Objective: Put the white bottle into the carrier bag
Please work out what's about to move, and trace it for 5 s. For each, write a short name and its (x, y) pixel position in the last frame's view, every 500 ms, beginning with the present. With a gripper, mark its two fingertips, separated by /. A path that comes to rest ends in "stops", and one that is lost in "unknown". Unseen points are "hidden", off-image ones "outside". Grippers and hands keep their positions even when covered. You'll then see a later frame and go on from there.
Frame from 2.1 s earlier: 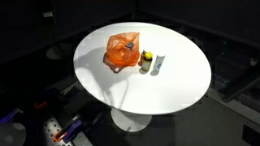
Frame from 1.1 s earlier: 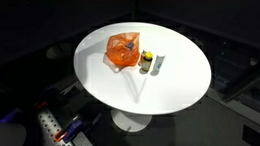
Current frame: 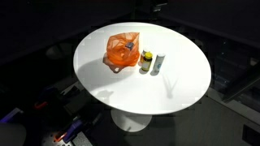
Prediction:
white bottle: (158, 63) (158, 63) (158, 63) (158, 63) (158, 63) (158, 63) (159, 63) (161, 62) (163, 52) (161, 36) (149, 27)
gripper: (152, 20)/(140, 9) (156, 22)/(144, 11) (157, 26)/(146, 14) (167, 36)/(156, 26) (170, 50)/(160, 41) (168, 59)/(159, 50) (166, 63)/(159, 54) (164, 60)/(161, 56) (168, 51)/(166, 47) (166, 31)/(163, 28) (152, 20)/(149, 17)

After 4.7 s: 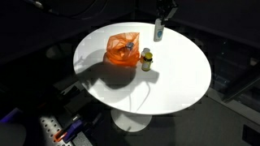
white bottle: (159, 30) (144, 25) (133, 27) (127, 30) (123, 33) (123, 34) (122, 36) (122, 38) (122, 39) (124, 41) (125, 43)
gripper: (162, 25)/(159, 22) (148, 20)/(145, 17) (136, 22)/(134, 20) (129, 26)/(126, 23) (127, 28)/(124, 26) (126, 30)/(123, 28) (126, 31)/(123, 29) (125, 33)/(121, 30) (126, 34)/(123, 32) (129, 34)/(126, 32) (130, 37)/(127, 35)

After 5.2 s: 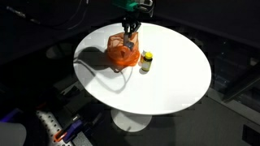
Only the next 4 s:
gripper: (130, 38)/(126, 36) (129, 39)/(125, 37) (129, 40)/(125, 38) (130, 38)/(121, 33) (128, 30)/(117, 24) (125, 18)/(114, 12) (121, 14)/(111, 9) (115, 12)/(106, 7) (113, 14)/(104, 9)

